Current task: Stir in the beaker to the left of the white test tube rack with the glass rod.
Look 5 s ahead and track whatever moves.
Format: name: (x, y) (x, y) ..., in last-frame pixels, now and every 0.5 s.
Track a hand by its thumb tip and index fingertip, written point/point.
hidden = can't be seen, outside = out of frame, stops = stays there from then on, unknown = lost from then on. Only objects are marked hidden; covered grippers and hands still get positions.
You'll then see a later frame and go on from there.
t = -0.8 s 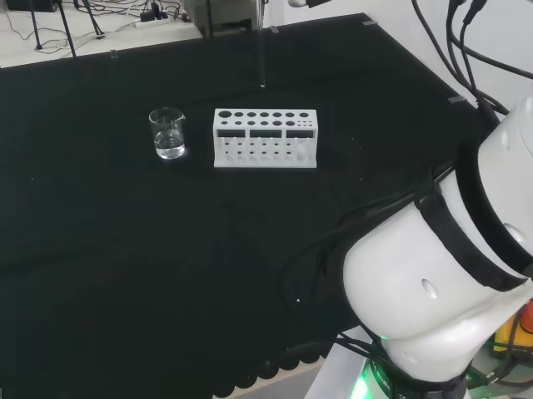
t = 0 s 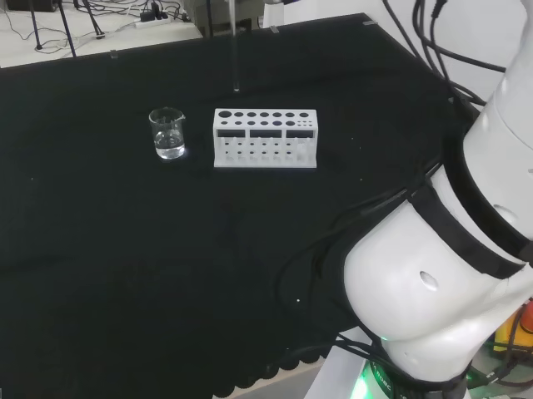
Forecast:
glass rod: (233, 37) (196, 40) (176, 40) (162, 45) (150, 49) (150, 53) (161, 78) (169, 91) (170, 97) (166, 100) (162, 103)
five-fingered robot hand: outside outside outside outside (147, 8)/(139, 7) (146, 13)/(140, 12) (158, 34)/(150, 35) (166, 47)/(159, 49) (166, 54)/(159, 57) (161, 57)/(154, 60) (155, 61)/(148, 64)

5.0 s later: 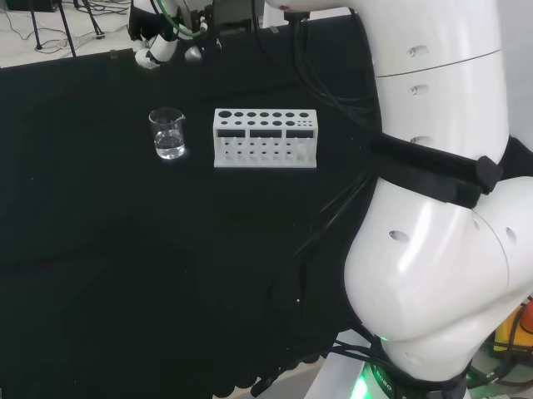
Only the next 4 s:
five-fingered robot hand: (155, 61)/(148, 64) (160, 65)/(153, 69) (161, 65)/(155, 70) (159, 60)/(152, 65) (155, 61)/(149, 65) (152, 65)/(146, 69) (157, 64)/(150, 69) (164, 63)/(157, 67) (168, 62)/(161, 67)

